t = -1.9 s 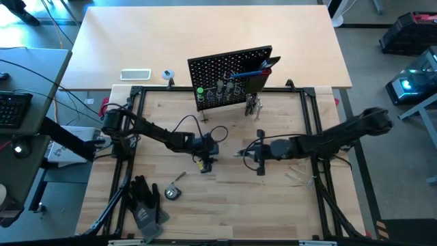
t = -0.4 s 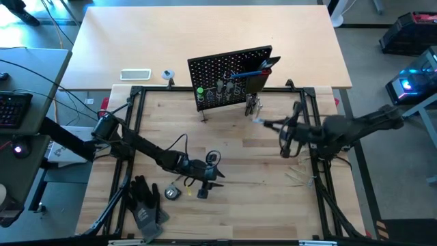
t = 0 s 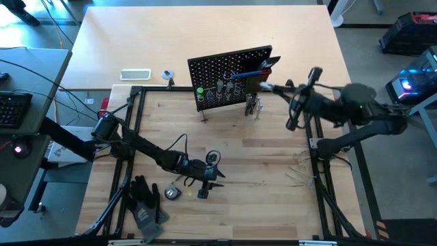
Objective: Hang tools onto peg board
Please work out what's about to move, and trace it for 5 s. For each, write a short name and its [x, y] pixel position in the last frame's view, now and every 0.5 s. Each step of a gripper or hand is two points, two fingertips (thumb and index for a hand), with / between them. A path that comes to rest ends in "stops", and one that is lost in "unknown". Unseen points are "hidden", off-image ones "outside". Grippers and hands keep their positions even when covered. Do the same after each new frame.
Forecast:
small light-blue tool: [266, 85] [250, 58] hidden hidden hidden hidden hidden hidden hidden hidden hidden
robot's left gripper: [225, 178]/[224, 186] [226, 178]/[224, 186] [226, 178]/[224, 186] [225, 179]/[224, 187] [225, 179]/[224, 187] [225, 180]/[223, 188] [222, 180]/[220, 188] [217, 176]/[216, 184] [191, 169]/[191, 177] [182, 175]/[183, 183] [178, 174]/[180, 181]
robot's right gripper: [274, 90]/[274, 89] [254, 60]/[255, 59] [251, 57]/[251, 56] [254, 63]/[254, 62] [253, 64]/[254, 61] [251, 63]/[254, 55] [246, 63]/[249, 55] [251, 93]/[252, 84] [264, 127]/[264, 119] [263, 141]/[262, 134] [261, 155]/[261, 148]

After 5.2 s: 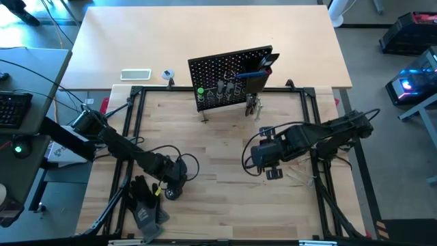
silver and black tape measure: [173, 192] [172, 193] hidden hidden [209, 167] [229, 153] [238, 141] [241, 135] [244, 128] [247, 124] [249, 123]
robot's left gripper: [175, 177]/[177, 183] [176, 182]/[177, 183] [186, 178]/[186, 178] [196, 172]/[196, 172] [210, 164]/[210, 164] [227, 145]/[227, 145] [240, 133]/[240, 133] [253, 124]/[253, 124] [251, 117]/[251, 117] stops
robot's right gripper: [261, 159]/[260, 152] [261, 164]/[260, 158] [260, 163]/[261, 156] [259, 164]/[260, 158] [258, 169]/[259, 162] [262, 176]/[263, 169] [268, 190]/[269, 183] [274, 197]/[274, 189] [278, 200]/[278, 192] stops

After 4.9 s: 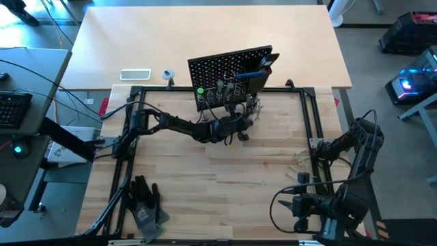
robot's left gripper: [249, 113]/[249, 113] [248, 114]/[248, 114] [246, 112]/[246, 112] [246, 111]/[246, 111] [246, 108]/[246, 108] [243, 107]/[243, 107] [239, 108]/[239, 109] [241, 109]/[243, 116] [241, 111]/[244, 121] [234, 112]/[237, 122] [226, 119]/[228, 129]

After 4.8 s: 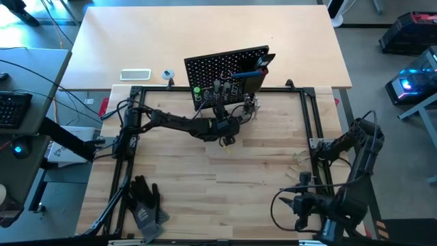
robot's left gripper: [230, 114]/[233, 124] [223, 130]/[223, 141] [213, 142]/[213, 155] [182, 140]/[183, 154] [173, 136]/[175, 149] [172, 135]/[174, 147] [172, 128]/[173, 140] [174, 127]/[175, 139] [176, 131]/[176, 142] stops
robot's right gripper: [280, 197]/[280, 190] [277, 186]/[279, 179] [271, 171]/[274, 165] [276, 150]/[279, 145] [287, 144]/[288, 137] [296, 135]/[296, 128] [284, 136]/[285, 129] [278, 129]/[279, 124] [276, 125]/[277, 120] stops

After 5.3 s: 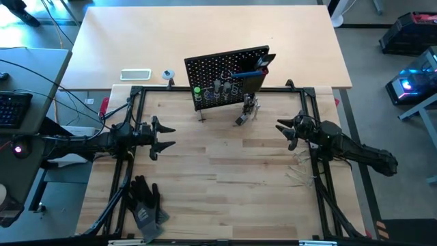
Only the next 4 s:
human hand: outside outside outside [1, 156]/[15, 152] [1, 152]/[12, 145] [1, 147]/[9, 136] stops

